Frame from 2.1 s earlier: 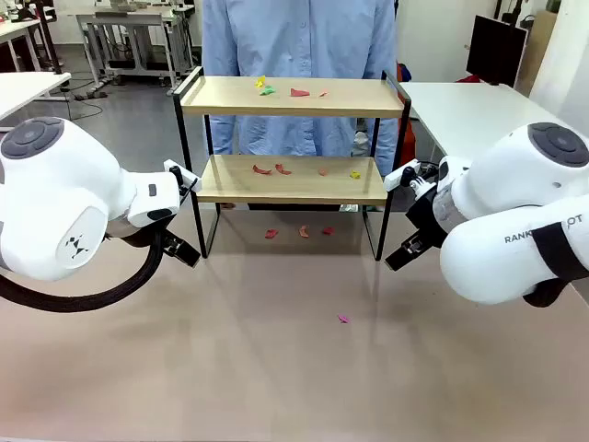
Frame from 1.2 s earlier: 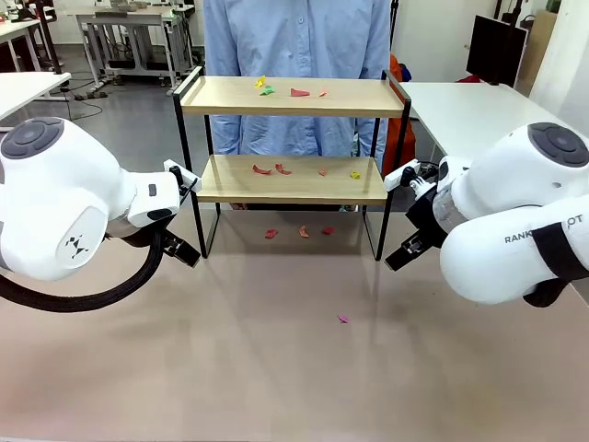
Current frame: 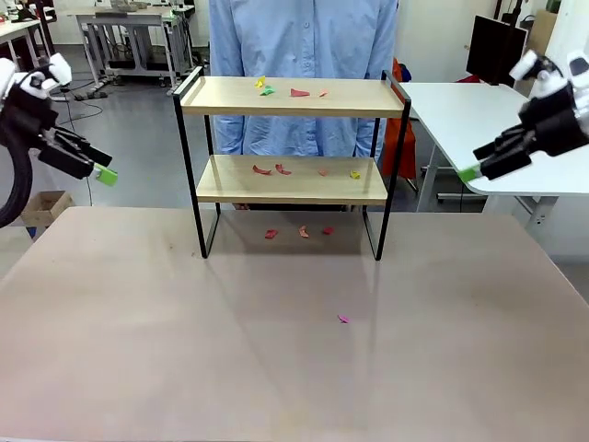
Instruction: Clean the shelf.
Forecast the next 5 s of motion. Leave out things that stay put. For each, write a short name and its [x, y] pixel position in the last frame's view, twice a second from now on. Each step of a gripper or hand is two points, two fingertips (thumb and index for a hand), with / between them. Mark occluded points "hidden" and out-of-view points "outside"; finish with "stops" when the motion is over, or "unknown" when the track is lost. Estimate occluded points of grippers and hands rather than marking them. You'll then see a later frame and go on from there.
teal microfiber duster: hidden hidden hidden hidden hidden hidden hidden hidden hidden [421, 112] [433, 111]
hand on the right: outside outside outside outside outside outside outside outside outside [440, 103]/[431, 125] [450, 114]/[439, 138]
robot's left gripper: [115, 182]/[112, 162] [117, 198]/[120, 176] [112, 188]/[115, 167] [120, 168]/[128, 155] [106, 178]/[120, 157] stops
robot's right gripper: [474, 160]/[461, 179] [477, 177]/[474, 198] [477, 176]/[474, 195] [465, 159]/[474, 172] [474, 165]/[489, 181] stops

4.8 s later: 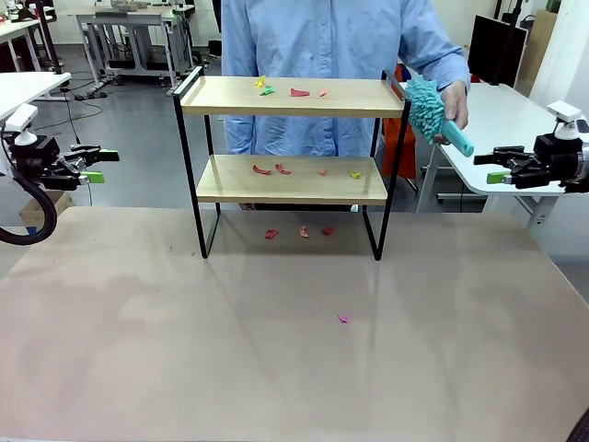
teal microfiber duster: [433, 113] [433, 108] [430, 109] [425, 105] [421, 103] [420, 101] [421, 100] [420, 99] [420, 99] [424, 99] [428, 105]
hand on the right: [449, 117]/[439, 141] [451, 110]/[440, 134] [448, 112]/[437, 137] [444, 109]/[434, 134] [441, 107]/[430, 131] [439, 105]/[428, 129] [440, 104]/[430, 127] [439, 103]/[429, 128] [440, 104]/[429, 128] [443, 103]/[432, 127] [446, 103]/[434, 130]
robot's right gripper: [474, 162]/[488, 177] [474, 162]/[488, 177] [475, 161]/[488, 176] [511, 114]/[516, 113] [517, 90]/[501, 90] [522, 94]/[508, 91] [480, 87]/[448, 80] [462, 116]/[428, 110] [445, 134]/[440, 133] [450, 136]/[449, 136] [459, 138]/[453, 138]

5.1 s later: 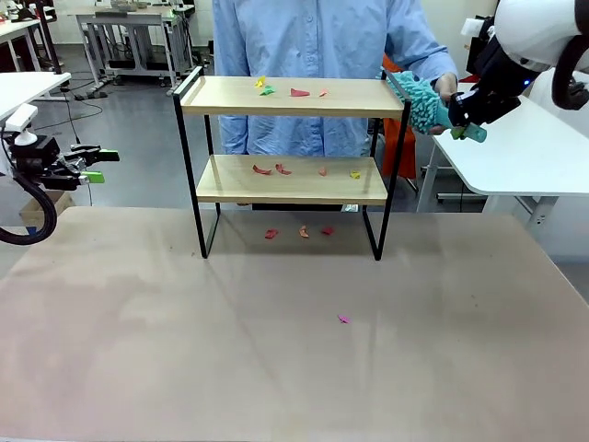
teal microfiber duster: [429, 107] [429, 111] [429, 114] [443, 135] [487, 191] [463, 246] [447, 279] stops
hand on the right: [446, 103]/[434, 131] [414, 148]/[419, 161] outside outside outside outside outside outside [304, 70]/[296, 66] [303, 77]/[294, 82] [301, 77]/[292, 82]
hand on the left: [251, 201]/[245, 205] [251, 201]/[245, 206] [251, 203]/[244, 207] [250, 203]/[243, 207] [250, 204]/[244, 208] [250, 204]/[243, 209] [249, 204]/[243, 209] [250, 204]/[244, 209] [256, 203]/[249, 208] stops
robot's right gripper: [459, 138]/[454, 138] [459, 139]/[454, 139] [459, 139]/[454, 139] [498, 155]/[493, 156] outside [580, 239]/[582, 243] [562, 242]/[565, 246] stops

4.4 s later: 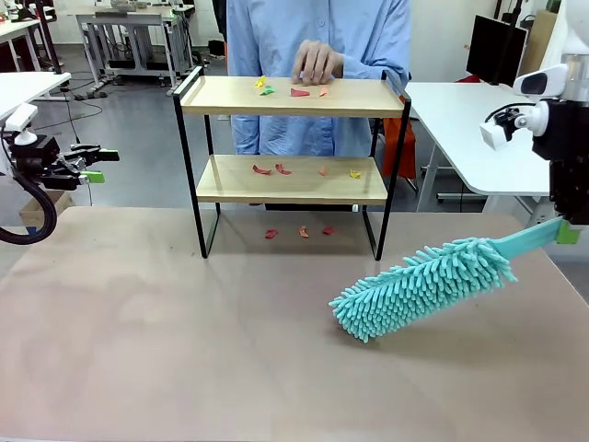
teal microfiber duster: [446, 279] [446, 279] [446, 279] [446, 279] [446, 279] [437, 267] [389, 208] [342, 148] [301, 99] [282, 80] [235, 25]
hand on the right: [304, 76]/[294, 82] [302, 77]/[292, 82] [300, 78]/[290, 83] [298, 77]/[288, 83] [300, 76]/[291, 82] [299, 76]/[290, 82] [299, 76]/[289, 80] [298, 75]/[289, 79] [298, 75]/[288, 78] [299, 71]/[289, 73] [309, 69]/[302, 67]
hand on the left: [264, 201]/[258, 205] [260, 202]/[253, 206] [256, 203]/[249, 207] [252, 203]/[246, 208] stops
robot's right gripper: [563, 241]/[566, 245] [563, 241]/[566, 245] [563, 241]/[566, 245] [563, 241]/[566, 245] [563, 241]/[566, 245] [563, 241]/[566, 245] [552, 231]/[554, 235] [494, 163]/[495, 165] [398, 111]/[393, 110] [401, 118]/[396, 118] [285, 16]/[276, 11]

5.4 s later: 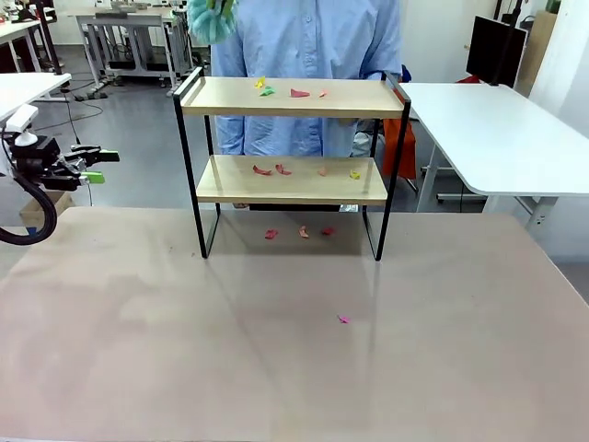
teal microfiber duster: [212, 14] [200, 40] [195, 60] [196, 72] [216, 76] [299, 81] [374, 85] [395, 87] [358, 76] [301, 56] [297, 176]
yellow paper scrap: [260, 82] [260, 82] [260, 82] [260, 82] [260, 82] hidden hidden [350, 213] [350, 213] [350, 213] hidden
green paper scrap: [267, 90] [267, 90] [267, 90] [267, 90] [267, 90] hidden hidden hidden hidden hidden [397, 99]
red paper scrap: [299, 93] [299, 93] [299, 93] [299, 93] [299, 93] hidden hidden [356, 232] stops
salmon paper scrap: [323, 93] [323, 93] [323, 93] [323, 93] [323, 93] hidden hidden [444, 234] stops
robot's right gripper: [220, 14]/[211, 9] [181, 50]/[172, 46] [188, 85]/[180, 82] [185, 93]/[177, 90] [202, 99]/[194, 96] [309, 116]/[301, 113] [412, 138]/[404, 135] [413, 141]/[405, 138] [409, 110]/[401, 108] [368, 95]/[361, 94] [401, 212]/[397, 215]

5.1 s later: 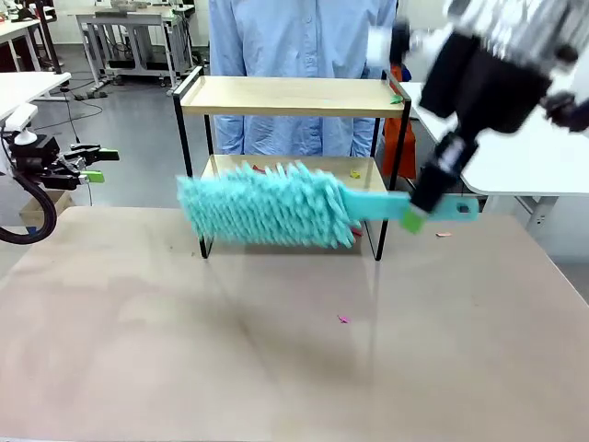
teal microfiber duster: [299, 206] [357, 297] [377, 308] stops
hand on the right: outside outside outside outside outside [310, 199]/[307, 208] [310, 200]/[307, 209] [306, 212]/[307, 221] stops
robot's right gripper: [415, 235]/[412, 238] [475, 319]/[475, 323] [494, 318]/[494, 323] stops

